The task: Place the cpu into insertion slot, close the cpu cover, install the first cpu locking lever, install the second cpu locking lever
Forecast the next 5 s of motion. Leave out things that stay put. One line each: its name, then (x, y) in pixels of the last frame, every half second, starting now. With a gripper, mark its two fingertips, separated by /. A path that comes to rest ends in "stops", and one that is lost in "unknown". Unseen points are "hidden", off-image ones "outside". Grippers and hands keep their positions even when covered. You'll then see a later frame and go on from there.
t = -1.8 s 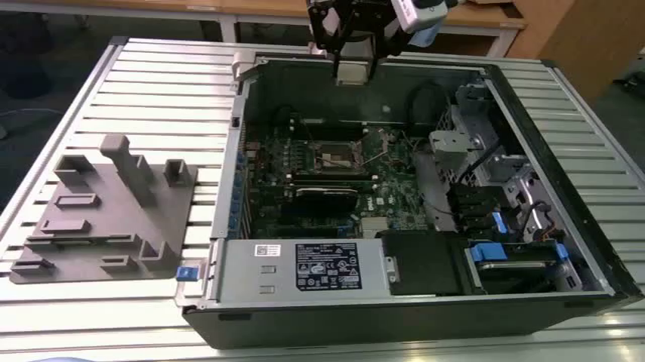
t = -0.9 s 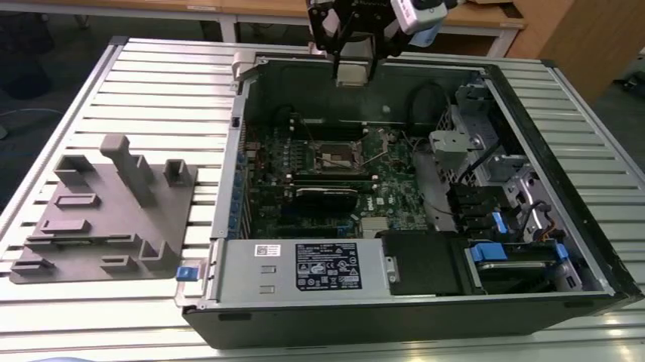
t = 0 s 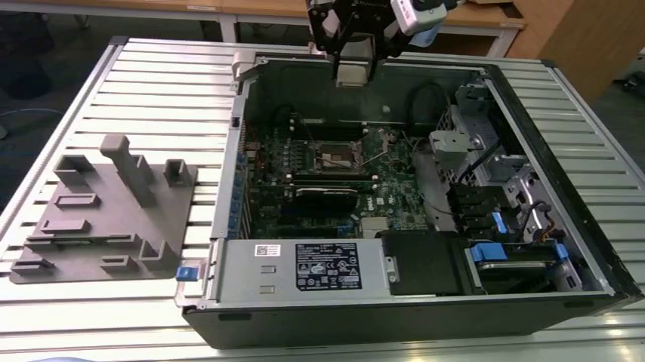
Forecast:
silver CPU chip: (352, 74) (351, 77) (351, 80) (351, 82) (350, 84) (350, 89) (349, 91) (349, 93) (349, 95) (348, 100) (347, 102)
gripper: (366, 87)/(337, 85) (366, 87)/(336, 86) (365, 91)/(336, 89) (365, 93)/(336, 92) (364, 94)/(336, 93) (364, 98)/(335, 97) (363, 102)/(335, 100) (363, 102)/(335, 101) (362, 105)/(334, 104) (361, 109)/(334, 108) (361, 112)/(334, 111)

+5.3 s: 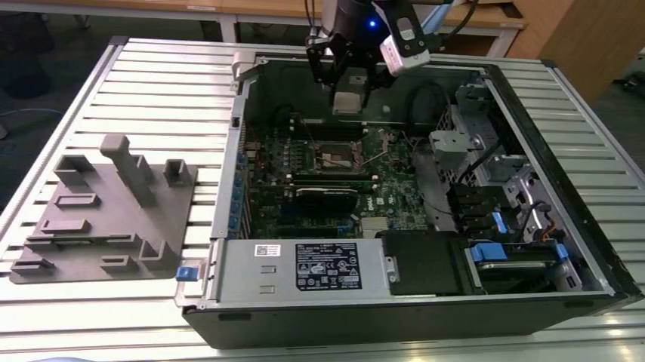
silver CPU chip: (347, 103) (347, 104) (346, 107) (346, 112) (345, 115) (345, 118) (344, 121) (344, 124) (343, 127) (342, 130) (341, 133)
gripper: (361, 112)/(334, 111) (361, 113)/(333, 112) (360, 116)/(333, 115) (359, 120)/(333, 119) (359, 124)/(332, 123) (358, 128)/(332, 127) (357, 131)/(331, 130) (357, 131)/(331, 131) (356, 133)/(331, 132) (355, 137)/(330, 136) (354, 140)/(329, 140)

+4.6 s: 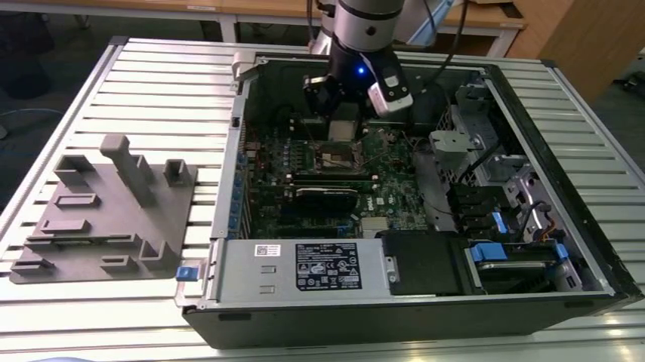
gripper: (355, 138)/(330, 137) (354, 141)/(329, 140) (353, 144)/(328, 144) (353, 145)/(328, 144) (352, 148)/(328, 147) (352, 148)/(328, 148) (353, 149)/(328, 147) stops

